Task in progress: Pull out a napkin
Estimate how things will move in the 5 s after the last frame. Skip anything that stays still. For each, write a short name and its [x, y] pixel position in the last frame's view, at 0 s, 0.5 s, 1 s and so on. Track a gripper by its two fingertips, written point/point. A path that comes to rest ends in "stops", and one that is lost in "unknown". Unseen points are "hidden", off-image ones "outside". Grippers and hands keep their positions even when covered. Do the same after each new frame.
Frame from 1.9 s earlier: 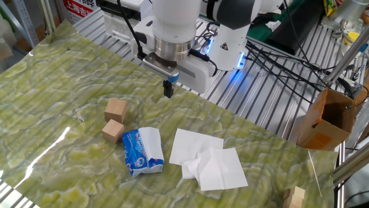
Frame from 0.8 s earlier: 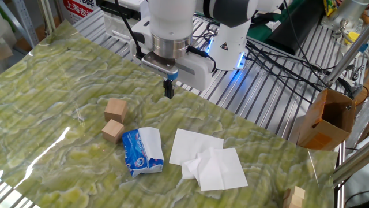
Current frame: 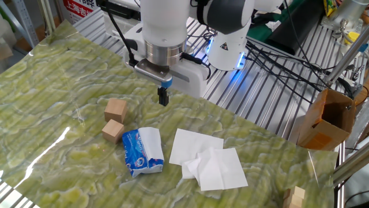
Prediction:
gripper: [164, 103]/[164, 103] [158, 108]/[158, 108] [158, 107]/[158, 107] [158, 105]/[158, 105] [158, 105]/[158, 105] [158, 105]/[158, 105] [157, 105]/[157, 105] [158, 116]/[158, 116] stops

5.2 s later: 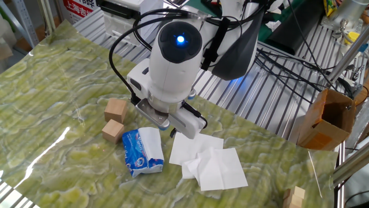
gripper: [152, 116]/[165, 126] [147, 120]/[170, 138] [145, 128]/[168, 145] [143, 133]/[166, 149] [141, 135]/[164, 151] [141, 139]/[163, 155] [140, 140]/[162, 155] [139, 141]/[161, 156] stops

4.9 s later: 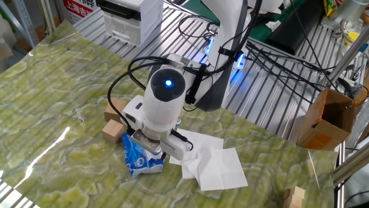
white paper napkin: [150, 144] [150, 144] [150, 144] [150, 144] [149, 142] [150, 138] [152, 138] [157, 139] [162, 141] [166, 143] [171, 144]
gripper: [139, 143]/[161, 158] [139, 143]/[161, 158] [139, 143]/[161, 158] [139, 143]/[161, 158] [151, 149]/[151, 149] [151, 143]/[151, 143] [152, 129]/[152, 129] [166, 122]/[166, 122] [189, 117]/[189, 117] [194, 119]/[194, 119] [194, 119]/[194, 119]

